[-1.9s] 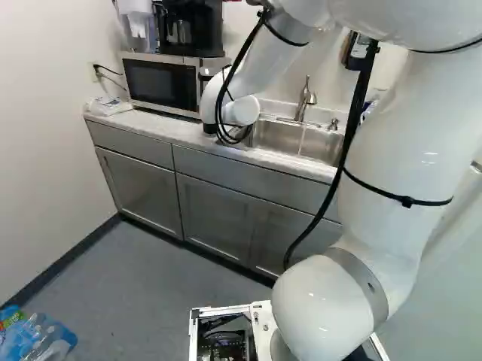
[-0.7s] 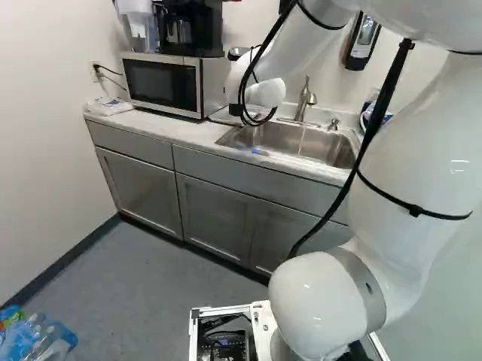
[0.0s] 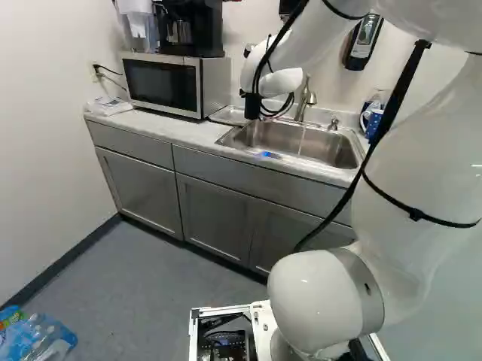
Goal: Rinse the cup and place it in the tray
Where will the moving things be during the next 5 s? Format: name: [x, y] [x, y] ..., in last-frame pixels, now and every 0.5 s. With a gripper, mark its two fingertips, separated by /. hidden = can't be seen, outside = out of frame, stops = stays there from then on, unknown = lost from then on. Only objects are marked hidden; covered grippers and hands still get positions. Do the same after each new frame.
clear cup: [271, 104] [281, 104] [290, 104] [296, 105] [297, 108] [297, 113] [297, 119] [296, 125] [293, 131] [292, 136] [294, 137]
gripper: [261, 91]/[285, 95] [271, 90]/[294, 94] [280, 92]/[303, 95] [286, 93]/[309, 97] [287, 96]/[310, 100] [287, 101]/[310, 105] [287, 107]/[310, 110] [286, 113]/[309, 116] [285, 119]/[306, 123] [284, 124]/[305, 128] [286, 124]/[307, 129]

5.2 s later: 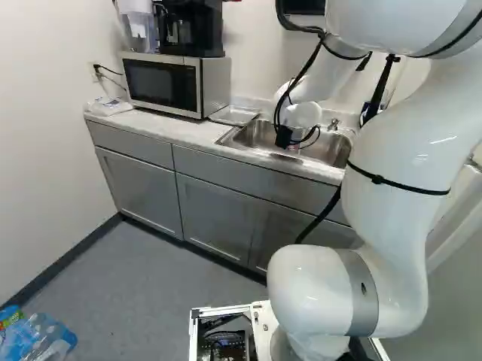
clear cup: [294, 137] [303, 138] [311, 138] stops
gripper: [286, 125]/[307, 129] [294, 126]/[316, 130] [303, 126]/[324, 131] stops

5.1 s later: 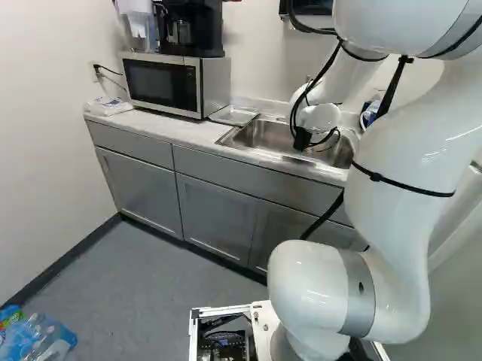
clear cup: [311, 138] [311, 138] [311, 138] [311, 138] [311, 138] [311, 138] [311, 138] [306, 138] [297, 138] [294, 136] [291, 134]
gripper: [303, 126]/[324, 131] [303, 126]/[324, 131] [303, 126]/[324, 131] [303, 126]/[324, 131] [303, 126]/[324, 131] [303, 126]/[324, 131] [303, 126]/[324, 131] [298, 126]/[319, 131] [289, 126]/[310, 130] [286, 124]/[307, 128] [282, 122]/[304, 127]

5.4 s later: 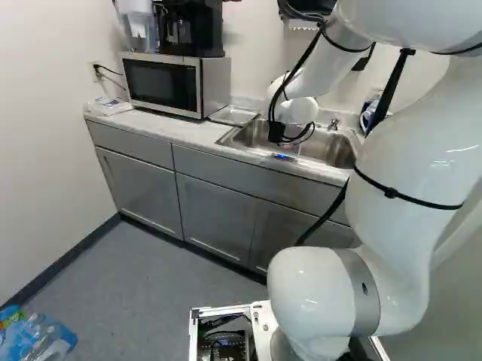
clear cup: [288, 133] [289, 127] [289, 120] [289, 114] [288, 107] [288, 101] [286, 100] [283, 99] [279, 97] [276, 94] [274, 91]
gripper: [279, 121]/[301, 126] [280, 115]/[302, 119] [280, 108]/[303, 112] [280, 102]/[303, 105] [279, 94]/[302, 98] [278, 88]/[301, 92] [278, 86]/[300, 94] [280, 84]/[299, 96] [282, 81]/[295, 99] [284, 79]/[291, 101] [286, 78]/[286, 101]

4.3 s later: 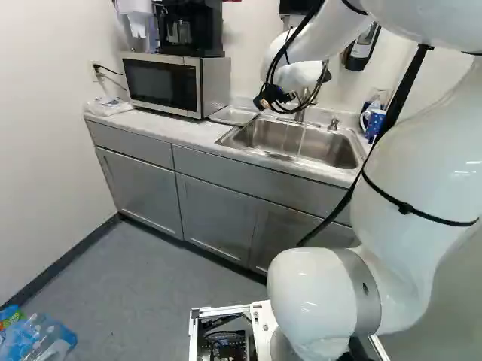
clear cup: [276, 96] [275, 92] [273, 88] [273, 84] [273, 82] [273, 82] [273, 82] [273, 82] [273, 81] [273, 82] [273, 87]
gripper: [283, 80]/[292, 101] [285, 78]/[288, 101] [287, 77]/[284, 100] [289, 77]/[281, 98] [291, 77]/[279, 97] [291, 77]/[279, 97] [291, 77]/[279, 97] [291, 77]/[279, 97] [291, 77]/[279, 96] [291, 77]/[280, 97] [288, 77]/[283, 100]

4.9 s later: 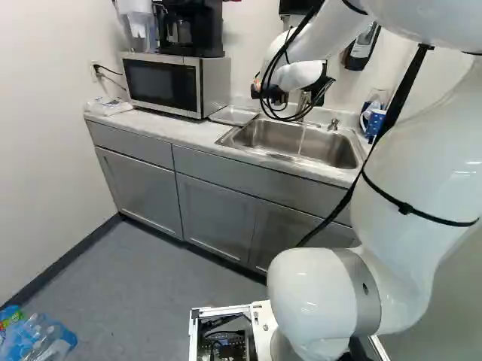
clear cup: [273, 86] [273, 91] [276, 94] [279, 97] [282, 99] [286, 101] [288, 101] [281, 95] [271, 91] [261, 89] [255, 89]
gripper: [288, 77]/[282, 99] [285, 77]/[286, 101] [283, 79]/[290, 100] [281, 81]/[294, 98] [279, 83]/[298, 97] [278, 87]/[301, 92] [278, 88]/[301, 92] [271, 83]/[294, 86] [261, 80]/[283, 83] [251, 79]/[272, 81] [246, 79]/[266, 82]

